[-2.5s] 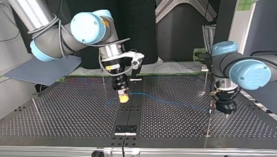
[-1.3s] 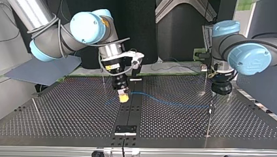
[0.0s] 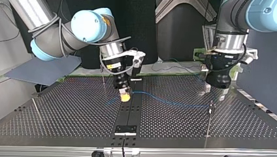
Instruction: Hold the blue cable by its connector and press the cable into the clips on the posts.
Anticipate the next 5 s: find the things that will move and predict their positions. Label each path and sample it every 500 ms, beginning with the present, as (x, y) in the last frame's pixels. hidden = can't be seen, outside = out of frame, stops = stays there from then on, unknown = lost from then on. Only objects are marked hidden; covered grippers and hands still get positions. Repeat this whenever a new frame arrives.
robot's left gripper: (215, 95) (213, 96) (211, 94) (212, 93) (215, 92) (213, 90) (201, 95) (196, 104) (189, 110) (190, 112) (192, 111)

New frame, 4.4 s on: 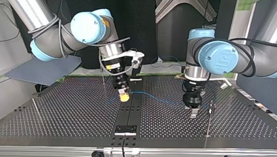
blue cable: (178, 103) (178, 104) (179, 100) (180, 97) (182, 94) (184, 91) (184, 90) (182, 89) (180, 90) (176, 93) (174, 94)
robot's left gripper: (190, 112) (191, 111) (195, 109) (181, 99) (168, 85) (167, 77) (160, 69) (152, 66) (145, 69) (135, 70) (127, 70)
robot's right gripper: (126, 95) (126, 95) (126, 94) (126, 85) (121, 79) (121, 69) (118, 60) (114, 52) (107, 51) (102, 55) (98, 53)

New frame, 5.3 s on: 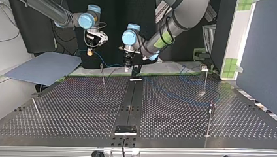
blue cable: (173, 94) (177, 88) (175, 83) (175, 82) (173, 85) (172, 87) (173, 83) (171, 86) (171, 83) (171, 82) (168, 85)
robot's left gripper: (126, 71) (129, 64) (131, 57) (131, 56) (126, 57) (121, 57) (118, 57) (116, 61) (114, 63) (112, 65) (114, 69)
robot's right gripper: (92, 52) (87, 47) (89, 50) (90, 51) (89, 51) (89, 54) (90, 55) (86, 55) (79, 56) (78, 58) (75, 58)

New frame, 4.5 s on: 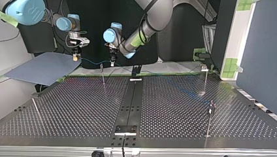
blue cable: (171, 82) (168, 85) (167, 87) (166, 88) (165, 89) (165, 87) (168, 79) (171, 68) (170, 67) (170, 64) (170, 64)
robot's left gripper: (112, 65) (114, 69) (115, 72) (120, 70) (119, 74) (122, 77) (118, 74) (110, 71) (108, 62) (106, 63) (103, 61)
robot's right gripper: (78, 58) (75, 58) (74, 59) (73, 60) (71, 64) (66, 66) (69, 67) (72, 67) (74, 67) stops

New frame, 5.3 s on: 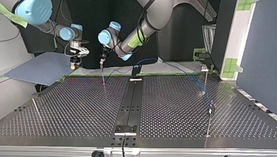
blue cable: (170, 64) (170, 64) (170, 64) (170, 64) (170, 64) (170, 64) (170, 64) (170, 65) (170, 64) (167, 69) (165, 74)
robot's left gripper: (102, 61) (104, 60) (99, 56) (97, 56) (103, 52) (106, 49) (110, 52) (115, 55) (119, 53) (123, 49) (130, 43)
robot's right gripper: (76, 67) (76, 67) (76, 67) (76, 67) (77, 68) (78, 68) (80, 68) (80, 68) (77, 68) (72, 73) (68, 78)

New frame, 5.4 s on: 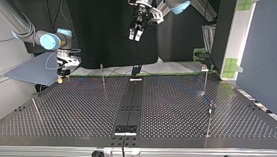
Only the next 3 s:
robot's left gripper: (134, 39) (141, 31) stops

